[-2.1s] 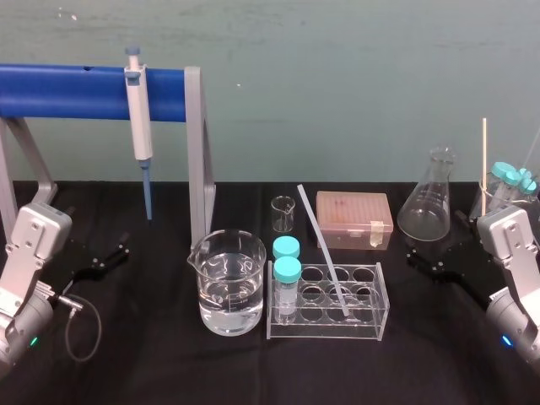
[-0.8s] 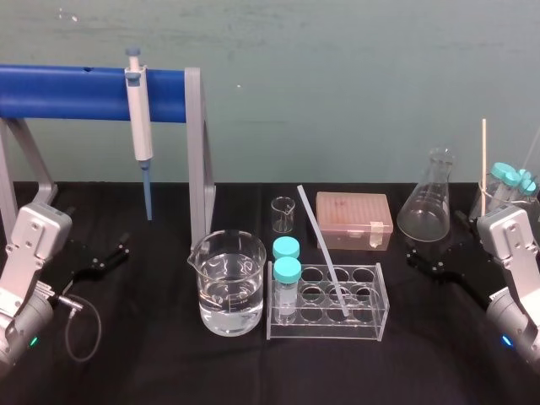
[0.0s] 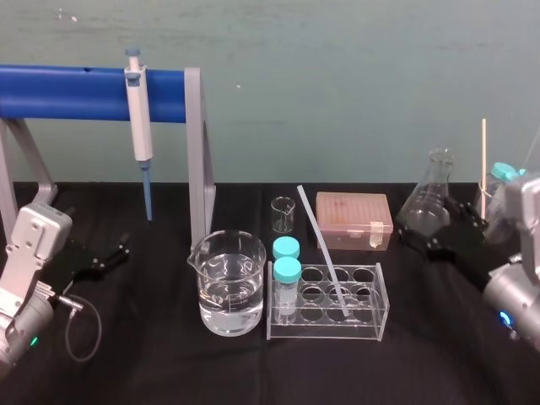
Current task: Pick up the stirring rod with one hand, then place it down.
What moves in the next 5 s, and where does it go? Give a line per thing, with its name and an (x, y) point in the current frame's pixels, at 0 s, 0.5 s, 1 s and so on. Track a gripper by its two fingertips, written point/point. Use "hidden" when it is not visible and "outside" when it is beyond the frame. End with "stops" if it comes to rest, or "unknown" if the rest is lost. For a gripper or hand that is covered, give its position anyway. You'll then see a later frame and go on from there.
translucent white stirring rod: (325, 251) (325, 251) (325, 251) (325, 251) (325, 251) (328, 250) (331, 249) (332, 242) (332, 227) (350, 204) (368, 180)
robot's right gripper: (395, 218)/(441, 201) (329, 197)/(367, 185) (291, 205)/(328, 187) (287, 215)/(324, 198) (290, 216)/(328, 199) (296, 213)/(322, 201) (306, 209)/(314, 206) (310, 209)/(313, 207) (314, 187)/(318, 185) (323, 150)/(327, 149) (354, 105)/(358, 103)

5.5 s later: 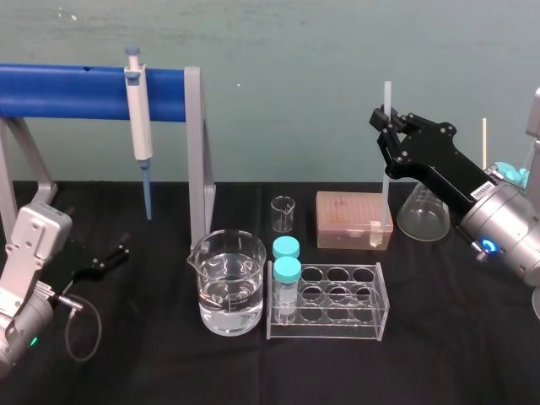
translucent white stirring rod: (386, 157) (386, 159) (387, 162) (391, 166) (393, 168) (395, 170) (393, 173) (381, 178) (344, 189) (337, 203) (335, 213)
robot's right gripper: (372, 113)/(376, 111) (370, 115)/(375, 113) (372, 118)/(376, 116) (377, 124)/(382, 122) (381, 125)/(386, 123) (380, 127)/(384, 125) (378, 130)/(382, 128) (368, 135)/(372, 133) (326, 148)/(330, 145) (319, 163)/(323, 161) (317, 170)/(320, 168)

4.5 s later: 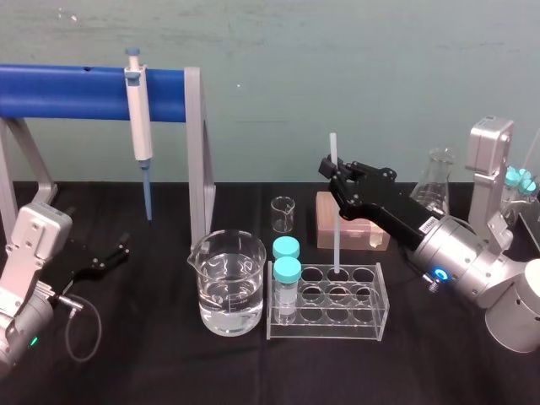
translucent white stirring rod: (337, 203) (335, 213) (335, 223) (338, 233) (339, 236) (340, 241) (334, 245) (328, 249) stops
robot's right gripper: (319, 163)/(323, 161) (317, 170)/(320, 168) (317, 185)/(321, 183) (322, 196)/(325, 194) (325, 198)/(328, 196) (327, 204)/(330, 202) (327, 207)/(330, 205) (318, 208)/(333, 199) (309, 212)/(341, 194) (380, 178)/(425, 170) (396, 215)/(441, 209)

